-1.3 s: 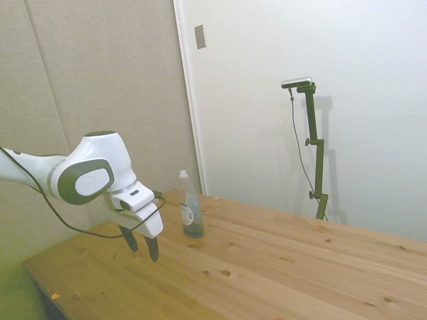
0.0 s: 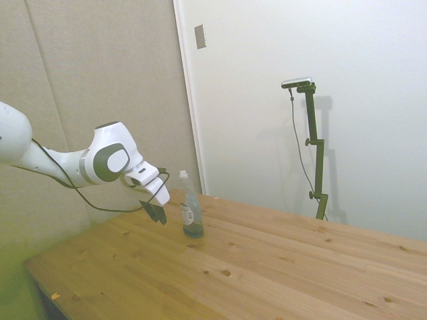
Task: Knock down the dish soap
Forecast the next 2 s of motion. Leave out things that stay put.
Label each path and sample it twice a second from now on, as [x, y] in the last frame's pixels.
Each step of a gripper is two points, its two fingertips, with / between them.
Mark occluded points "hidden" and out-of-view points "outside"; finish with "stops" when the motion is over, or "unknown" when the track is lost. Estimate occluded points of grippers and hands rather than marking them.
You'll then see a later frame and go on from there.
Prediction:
dish soap bottle: [190, 209] [190, 209] [193, 207] [202, 207] [213, 207]
gripper: [165, 222]/[157, 219] [168, 212]/[166, 212] [178, 206]/[178, 206] [196, 196]/[196, 196] [210, 189]/[210, 189]

